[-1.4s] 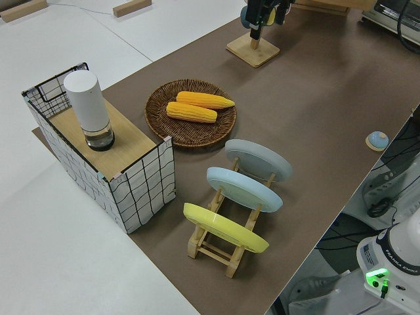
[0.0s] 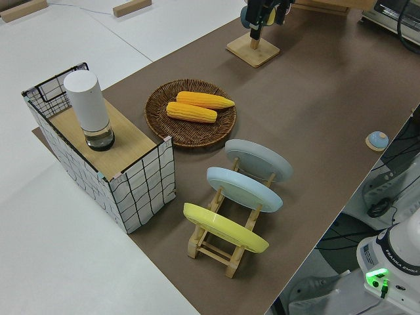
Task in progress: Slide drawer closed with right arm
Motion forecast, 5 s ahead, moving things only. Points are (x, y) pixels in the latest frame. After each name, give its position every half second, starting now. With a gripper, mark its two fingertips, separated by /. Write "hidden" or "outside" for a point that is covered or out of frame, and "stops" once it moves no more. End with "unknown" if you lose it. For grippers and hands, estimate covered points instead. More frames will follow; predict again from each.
black robot gripper: outside outside outside outside outside (349, 7)/(352, 7) (345, 7)/(348, 7) (341, 6)/(343, 6) (336, 6)/(339, 6) outside outside

